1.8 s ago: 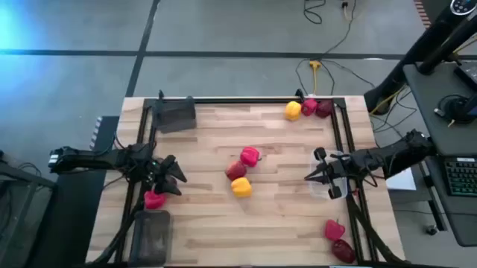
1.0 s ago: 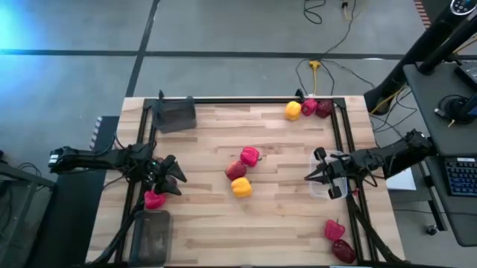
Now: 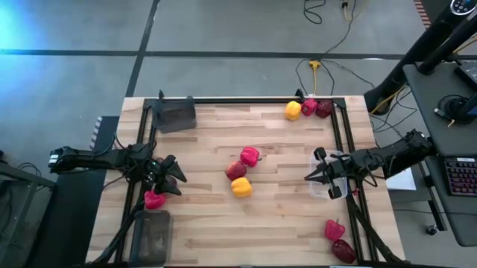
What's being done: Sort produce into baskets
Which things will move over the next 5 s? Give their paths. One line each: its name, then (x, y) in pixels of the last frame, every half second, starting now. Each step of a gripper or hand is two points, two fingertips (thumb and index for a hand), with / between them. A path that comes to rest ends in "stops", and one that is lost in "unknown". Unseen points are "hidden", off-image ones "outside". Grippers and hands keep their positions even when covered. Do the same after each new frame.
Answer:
robot's left gripper: (186, 183)/(181, 195) (186, 183)/(181, 195) (183, 174)/(179, 192) (162, 149)/(168, 173) (99, 125)/(118, 153) (97, 123)/(82, 156) (167, 128)/(154, 151) (194, 137)/(200, 154) (171, 152)/(178, 170) (159, 151)/(167, 168) (153, 158)/(161, 174)

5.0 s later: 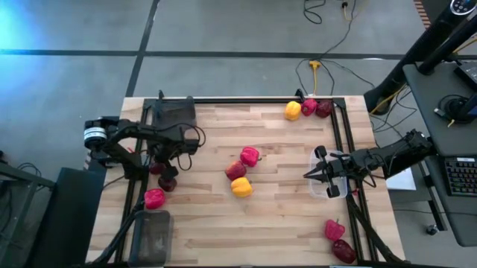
dark red apple: (157, 166) (163, 162) (168, 159) hidden hidden hidden (186, 115) (190, 115) stops
robot's left gripper: (153, 158)/(161, 174) (156, 162)/(161, 172) (179, 143)/(184, 154) (184, 96)/(195, 102) (180, 101)/(191, 101) (182, 105)/(194, 104) (180, 106)/(194, 109) (200, 117)/(212, 125) (185, 153)/(190, 168) (169, 169)/(172, 184) (164, 174)/(167, 189)
robot's right gripper: (303, 178)/(303, 178) (303, 178)/(303, 178) (303, 178)/(303, 178) (303, 178)/(303, 178) (303, 178)/(303, 178) (303, 178)/(303, 178) (306, 172)/(306, 171) (316, 162)/(316, 161) (308, 161)/(308, 160) (299, 168)/(299, 168) (273, 187)/(273, 186)

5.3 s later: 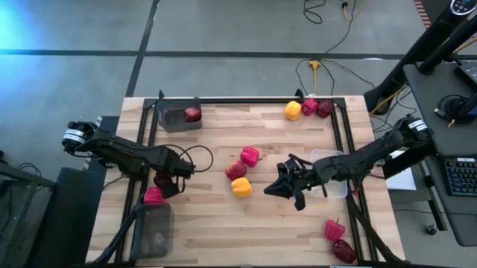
dark purple plum: (162, 179) (162, 179) (162, 179) hidden hidden (174, 116) stops
robot's left gripper: (164, 171)/(169, 188) (162, 173)/(167, 190) (161, 174)/(165, 188) (184, 152)/(188, 166) (180, 104)/(194, 108) (170, 106)/(184, 107) (168, 107)/(182, 110) (181, 106)/(194, 110) (208, 141)/(213, 157) (217, 167)/(222, 184) (228, 157)/(236, 171)
robot's right gripper: (265, 190)/(265, 190) (263, 189)/(263, 189) (261, 179)/(261, 179) (259, 171)/(259, 171) (258, 165)/(258, 165) (260, 160)/(260, 160) (261, 153)/(262, 153) (262, 149)/(262, 149) (258, 157)/(259, 156) (261, 183)/(264, 173) (258, 187)/(264, 175)

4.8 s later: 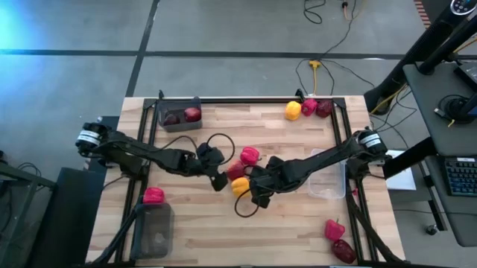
red and yellow apple: (236, 170) (236, 170) (234, 168) (222, 147) (192, 124) (172, 111) (172, 109) (176, 109) (180, 112) stops
robot's left gripper: (223, 157)/(231, 172) (232, 159)/(239, 173) (235, 161)/(242, 176) (222, 141)/(230, 154) (178, 104)/(191, 112) (169, 103)/(182, 110) (165, 102)/(179, 111) (171, 100)/(186, 107) (205, 114)/(214, 123) (211, 140)/(218, 151) (201, 135)/(208, 147)
robot's right gripper: (257, 188)/(262, 177) (260, 187)/(267, 173) (260, 188)/(267, 172) (260, 184)/(266, 168) (258, 179)/(265, 163) (258, 178)/(266, 163) (266, 174)/(275, 159) (266, 172)/(276, 157) (251, 158)/(262, 144) (243, 155)/(253, 141) (245, 158)/(254, 147)

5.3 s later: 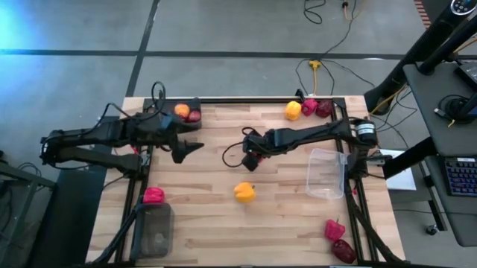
red bell pepper: (255, 155) (297, 167) (307, 166) (317, 164) (321, 164) (317, 164) stops
red bell pepper: (309, 106) (309, 106) (309, 106) (309, 106) (309, 106) (309, 106) (309, 106) (309, 111) (308, 112) (307, 112) (306, 120)
yellow bell pepper: (293, 111) (293, 111) (293, 111) (293, 111) (293, 111) (293, 111) (293, 111) (291, 112) (290, 113) (287, 114) (284, 115)
hand on the right: outside outside outside outside outside outside (326, 253)/(336, 241) (320, 253)/(325, 231) (323, 258)/(327, 238) (327, 262)/(331, 246) outside
robot's left gripper: (198, 129)/(203, 145) (198, 126)/(201, 145) (198, 130)/(200, 149) (198, 131)/(200, 149) (198, 129)/(199, 148) (196, 134)/(195, 152) (194, 127)/(195, 145) (194, 127)/(195, 145) (194, 127)/(195, 145) (192, 129)/(191, 147) (189, 128)/(188, 147)
robot's right gripper: (249, 156)/(258, 146) (293, 161)/(305, 153) (317, 168)/(330, 160) (311, 162)/(326, 153) (300, 131)/(317, 124) (301, 109)/(314, 100) (302, 101)/(316, 96) (300, 108)/(314, 105) (296, 108)/(310, 105) (302, 115)/(313, 110) (296, 116)/(305, 111)

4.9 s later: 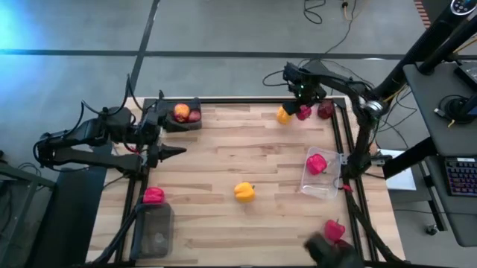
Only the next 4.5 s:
red bell pepper: (303, 111) (315, 157) (317, 177) (313, 180) stops
red bell pepper: (334, 230) (334, 230) (334, 230) (334, 230) (334, 230) (334, 230) (334, 230) (333, 231) hidden (329, 172)
robot's left gripper: (189, 130)/(187, 150) (193, 123)/(195, 144) (197, 148)/(191, 169) (199, 158)/(191, 179) (199, 159)/(191, 180) (203, 161)/(195, 182) (207, 161)/(199, 183) stops
robot's right gripper: (297, 113)/(305, 109) (304, 158)/(315, 154) (312, 181)/(324, 179) (305, 177)/(319, 174) (309, 215)/(323, 205) (327, 243)/(345, 235) (327, 234)/(346, 232) (318, 234)/(336, 231) (306, 224)/(319, 220) (310, 170)/(323, 165)

